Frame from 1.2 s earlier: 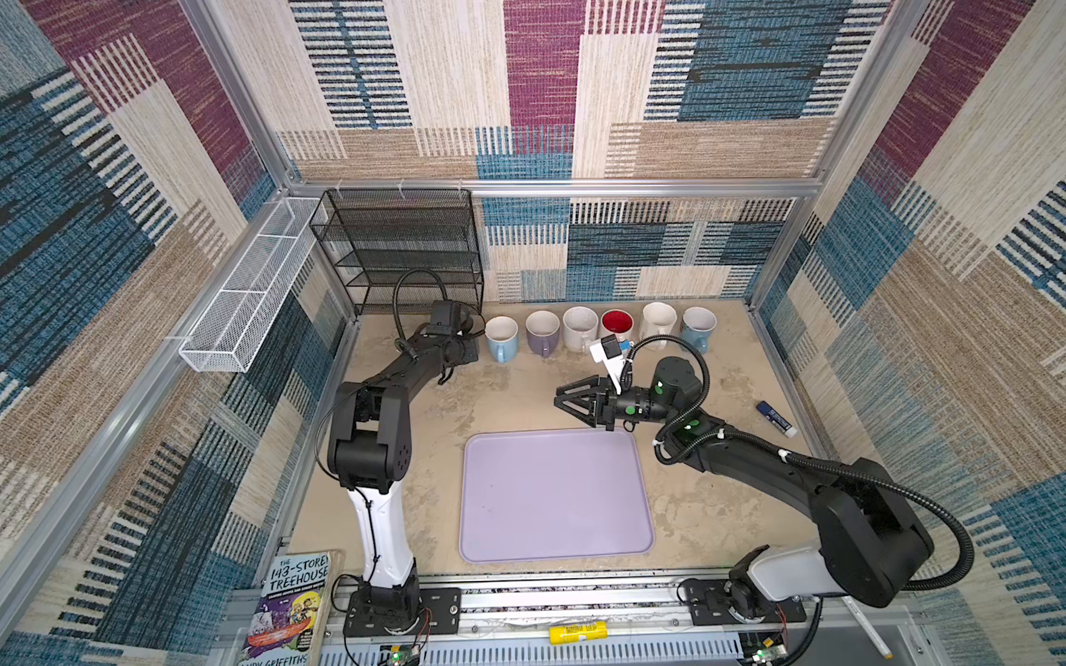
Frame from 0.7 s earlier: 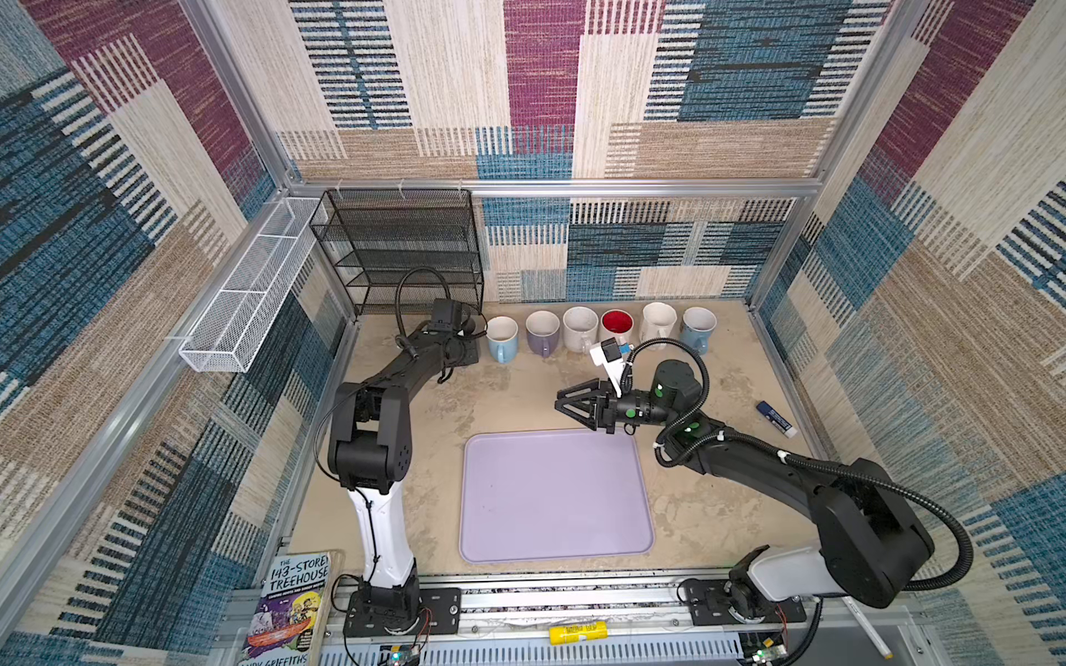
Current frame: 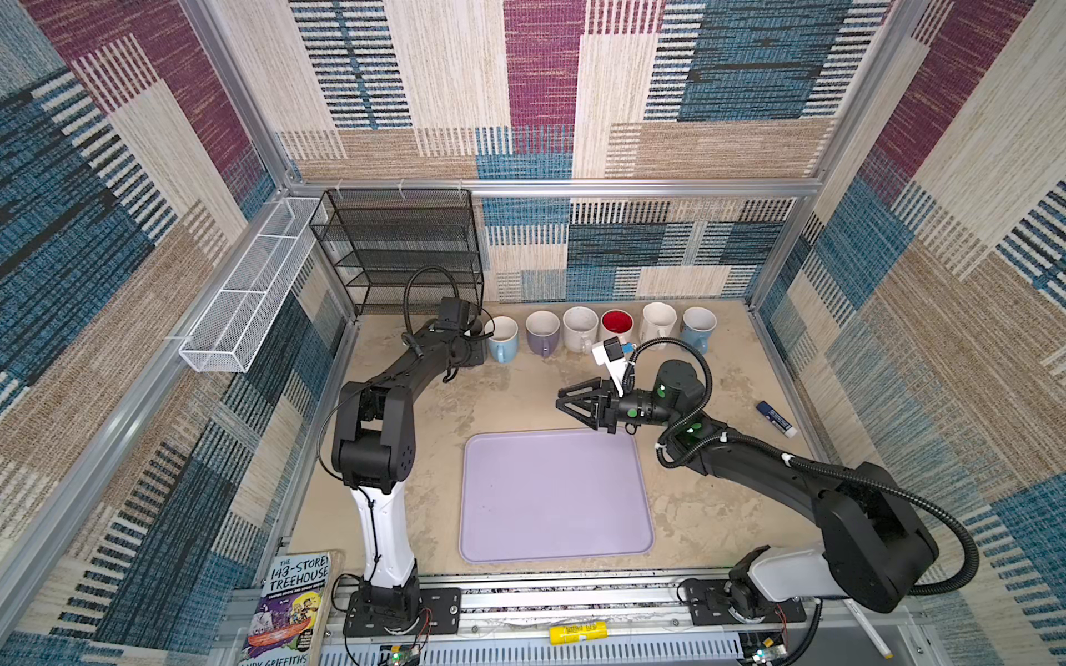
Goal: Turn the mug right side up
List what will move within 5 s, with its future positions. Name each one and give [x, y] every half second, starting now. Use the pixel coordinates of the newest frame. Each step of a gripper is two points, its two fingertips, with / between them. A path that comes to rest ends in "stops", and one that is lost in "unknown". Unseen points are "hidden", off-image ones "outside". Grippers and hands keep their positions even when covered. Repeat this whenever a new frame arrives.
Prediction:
robot's left gripper: [467, 356]/[472, 355] [464, 358]/[468, 358] [464, 357]/[469, 357] [463, 360]/[471, 359] [458, 360]/[476, 359] [447, 354]/[474, 352] [434, 352]/[467, 351] [414, 376]/[452, 372] [392, 395]/[434, 390] [385, 406]/[429, 399] [392, 405]/[433, 399]
robot's right gripper: [557, 403]/[559, 394] [557, 403]/[559, 394] [557, 403]/[559, 395] [557, 404]/[560, 395] [559, 404]/[561, 395] [564, 400]/[569, 391] [569, 395]/[584, 384] [586, 371]/[608, 364] [650, 349]/[678, 352] [697, 346]/[729, 355] [703, 351]/[738, 355]

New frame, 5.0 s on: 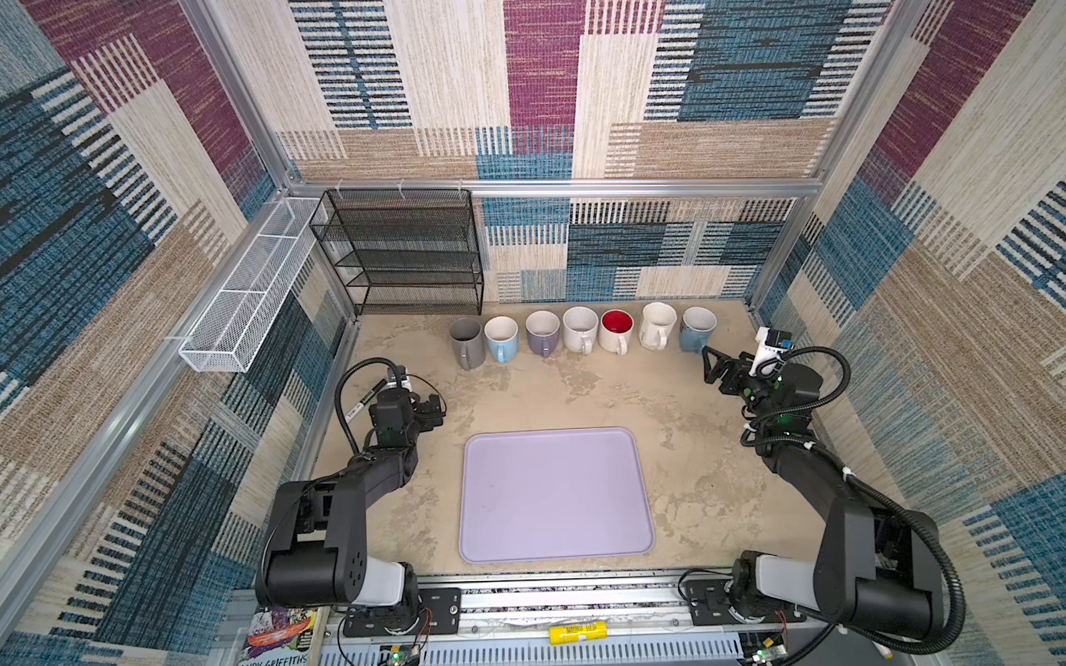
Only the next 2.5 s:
robot's right gripper: [704, 349]/[739, 354] [694, 378]/[730, 379] [692, 385]/[728, 384] [678, 378]/[715, 374] [689, 389]/[730, 390] [683, 387]/[724, 385]

